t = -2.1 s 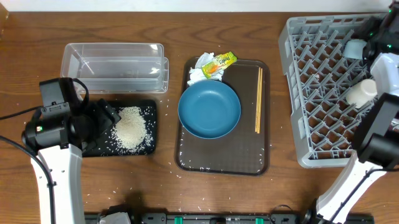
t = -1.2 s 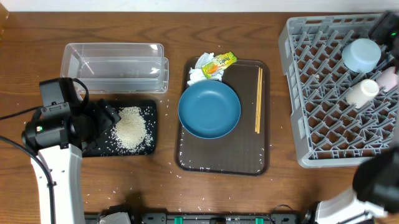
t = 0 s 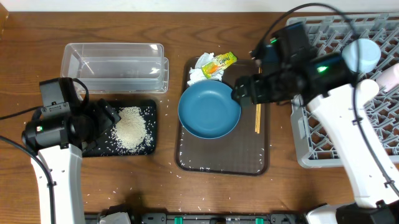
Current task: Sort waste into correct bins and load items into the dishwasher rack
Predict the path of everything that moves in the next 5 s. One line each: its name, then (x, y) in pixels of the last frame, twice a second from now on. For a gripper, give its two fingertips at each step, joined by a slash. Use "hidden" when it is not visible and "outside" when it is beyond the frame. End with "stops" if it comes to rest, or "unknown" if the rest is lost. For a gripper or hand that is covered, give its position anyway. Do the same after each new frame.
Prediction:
dark blue plate: (209, 109) (209, 109) (209, 109) (212, 109) (246, 95) (320, 77) (376, 83) (390, 84) (396, 89) (398, 96) (398, 105)
right gripper: (234, 92)/(237, 101) (219, 105)/(223, 114) (205, 119)/(209, 127) (192, 128)/(198, 136) (214, 107)/(221, 112) (292, 72)/(299, 76) (353, 61)/(360, 65) outside outside outside outside

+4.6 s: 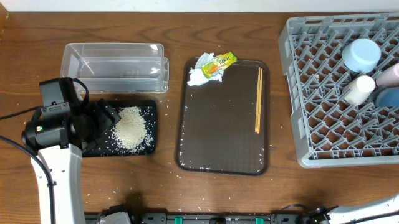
dark blue plate: (398, 98) (398, 107) (398, 117) (398, 124) stops
right gripper: outside outside outside (335, 53)/(341, 68) (263, 60)/(265, 72) (252, 78)/(264, 82) (250, 85)/(265, 86) (250, 89)/(263, 89) (252, 90)/(259, 90) stops

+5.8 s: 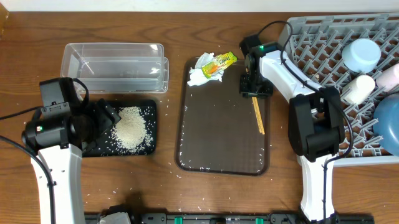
wooden chopstick: (254, 102) (254, 102) (253, 102) (251, 101) (250, 101) (286, 68) (304, 61) hidden hidden hidden hidden
right gripper: (252, 91)/(259, 91) (253, 88)/(266, 88) (247, 87)/(262, 86) (247, 90)/(258, 90) (247, 92)/(252, 91) (284, 58)/(288, 58) (302, 51)/(306, 51) (303, 53)/(313, 53) (287, 56)/(299, 57) (257, 76)/(272, 75) (251, 88)/(266, 87)

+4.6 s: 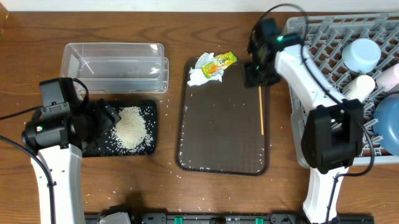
wooden chopstick: (261, 102) (261, 102) (261, 102) (257, 105) (289, 76) (279, 69) (227, 83) stops
right gripper: (251, 81)/(266, 80) (251, 90)/(266, 89) (252, 91)/(265, 91) (254, 95)/(259, 94) (287, 67)/(291, 67) (308, 54)/(316, 55) (288, 60)/(300, 63) (251, 68)/(263, 73) (222, 83)/(233, 92) (225, 82)/(236, 92) (234, 86)/(244, 96)

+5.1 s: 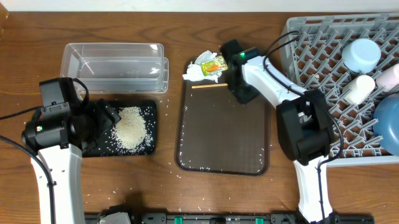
wooden chopstick: (226, 85) (225, 82) (225, 80) (225, 80) (226, 81) (225, 80) (225, 80) (226, 83) (230, 98) (231, 103) (231, 103)
right gripper: (236, 87)/(246, 97) (237, 77)/(243, 85) (234, 75)/(240, 83) (229, 77)/(235, 86) (229, 79)/(239, 89) (230, 70)/(240, 81) (220, 66)/(232, 77) (223, 71)/(234, 82) (227, 80)/(239, 90) (225, 81)/(239, 93) (219, 86)/(234, 101)

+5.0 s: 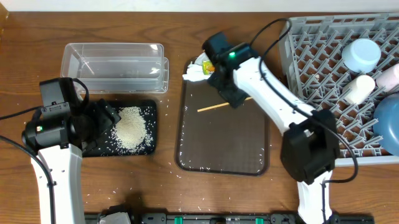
wooden chopstick: (231, 103) (231, 103) (232, 106) (246, 89) (278, 64) (312, 49) (313, 56) (305, 70) (300, 78) stops
right gripper: (219, 86)/(234, 101) (222, 98)/(231, 110) (226, 105)/(229, 110) (244, 88)/(248, 92) (275, 65)/(279, 67) (309, 52)/(314, 53) (305, 47)/(306, 53) (290, 43)/(287, 56) (272, 41)/(265, 56) (252, 40)/(244, 55) (252, 40)/(244, 55)

